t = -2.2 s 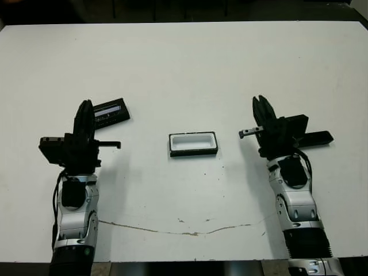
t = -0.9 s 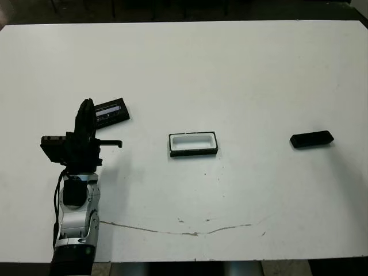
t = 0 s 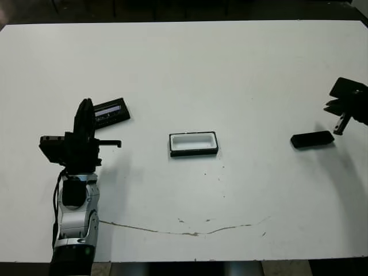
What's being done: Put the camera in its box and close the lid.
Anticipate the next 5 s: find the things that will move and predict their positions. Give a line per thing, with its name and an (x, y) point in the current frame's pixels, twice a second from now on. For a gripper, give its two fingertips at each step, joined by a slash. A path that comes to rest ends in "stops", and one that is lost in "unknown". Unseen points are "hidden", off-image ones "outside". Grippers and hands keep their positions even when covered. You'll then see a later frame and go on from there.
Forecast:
small black camera: (312, 140) (312, 140) (319, 150) (326, 160) stops
left gripper: (85, 99)/(90, 98) (85, 101)/(89, 100) (84, 101)/(88, 101) (83, 102)/(87, 102) (81, 103)/(86, 102) (82, 103)/(86, 103) stops
right gripper: (323, 109)/(325, 104) (313, 113)/(315, 108) (304, 124)/(305, 119) (295, 136)/(296, 131) (306, 136)/(308, 131) (321, 98)/(327, 94) (348, 126)/(353, 121) (349, 162)/(351, 157) (344, 184)/(346, 179) (338, 172)/(340, 168) (335, 160)/(338, 156)

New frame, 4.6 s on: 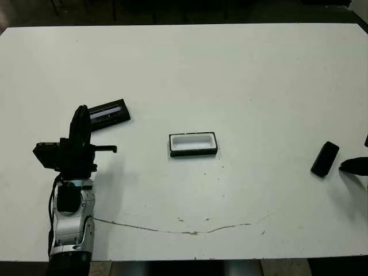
small black camera: (326, 160) (324, 159) (304, 154) (289, 151) (263, 145) (260, 145) (253, 144) stops
right gripper: (338, 168)/(341, 164) (334, 158)/(337, 154) (309, 153)/(311, 150) (293, 150)/(295, 147) (268, 143)/(270, 140) (265, 134)/(266, 131) (253, 133)/(254, 130) (245, 127)/(247, 122) (273, 88)/(277, 84) (269, 112)/(278, 103) (255, 147)/(269, 132)

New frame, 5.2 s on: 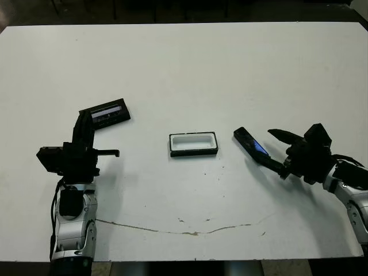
small black camera: (251, 144) (247, 147) (247, 147) (247, 147) (249, 146) (254, 128) (248, 107) (234, 110) (230, 90) (224, 77) (216, 94)
left gripper: (83, 112)/(89, 110) (83, 112)/(89, 110) (83, 112)/(89, 111) (84, 113)/(89, 111) (84, 113)/(89, 112) (85, 113)/(89, 112) (88, 113)/(92, 112) (91, 112)/(96, 111) (94, 115)/(98, 114) (96, 117)/(100, 116) (96, 118)/(101, 117)
right gripper: (251, 152)/(267, 131) (245, 157)/(269, 131) (242, 155)/(271, 131) (241, 155)/(260, 138) (247, 152)/(256, 144) (254, 136)/(263, 126) (250, 114)/(257, 102) (238, 114)/(238, 102) (233, 93)/(231, 79) (227, 80)/(223, 65) (217, 99)/(217, 83)

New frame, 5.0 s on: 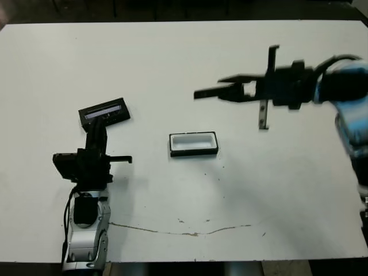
small black camera: (217, 92) (208, 122) (209, 136) (206, 136) (204, 135) (204, 138) (205, 139) (205, 139) (201, 139) (198, 140) (195, 139)
left gripper: (96, 118)/(101, 117) (96, 119)/(100, 119) (96, 120)/(100, 119) (97, 120)/(102, 120) (98, 120)/(103, 120) (98, 120)/(103, 120) (98, 121)/(103, 120) (101, 123)/(106, 122) (103, 123)/(108, 123) stops
right gripper: (218, 97)/(217, 81) (211, 126)/(210, 113) (211, 140)/(210, 128) (208, 140)/(205, 128) (205, 139)/(203, 127) (205, 141)/(202, 130) (204, 142)/(201, 132) (204, 142)/(201, 132) (202, 142)/(200, 132) (199, 142)/(196, 132) (194, 141)/(191, 130)

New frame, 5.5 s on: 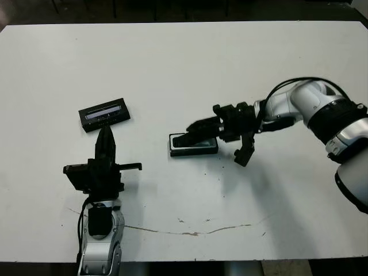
left gripper: (104, 126)/(109, 126) (102, 127)/(106, 127) (100, 128)/(104, 127) (98, 128)/(102, 127) (97, 125)/(102, 125) (96, 124)/(101, 123) (96, 126)/(101, 125) (96, 126)/(101, 126) (96, 125)/(101, 124) (95, 124)/(100, 123) (86, 114)/(91, 114)
right gripper: (190, 140)/(186, 129) (201, 113)/(208, 93) (212, 87)/(231, 58) (220, 71)/(245, 37) (212, 93)/(226, 75) (204, 114)/(209, 110) (198, 128)/(202, 125) (200, 135)/(204, 131) (207, 133)/(210, 130) (231, 129)/(235, 125) (267, 111)/(272, 108)

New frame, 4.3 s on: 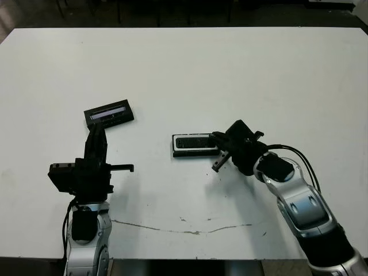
left gripper: (96, 124)/(101, 123) (94, 124)/(99, 123) (74, 100)/(79, 100) (60, 78)/(67, 82) (73, 66)/(90, 85) (86, 66)/(109, 95) (91, 82)/(112, 112) (97, 88)/(115, 117) (95, 95)/(114, 124) (94, 98)/(113, 125) (93, 103)/(108, 123)
right gripper: (209, 136)/(212, 132) (264, 118)/(269, 114) (272, 100)/(277, 98) (278, 87)/(283, 85) (276, 90)/(281, 87) (277, 92)/(282, 90) (281, 97)/(286, 94) (280, 104)/(285, 102) (280, 108)/(285, 105) (279, 108)/(283, 106) (278, 111)/(283, 109)

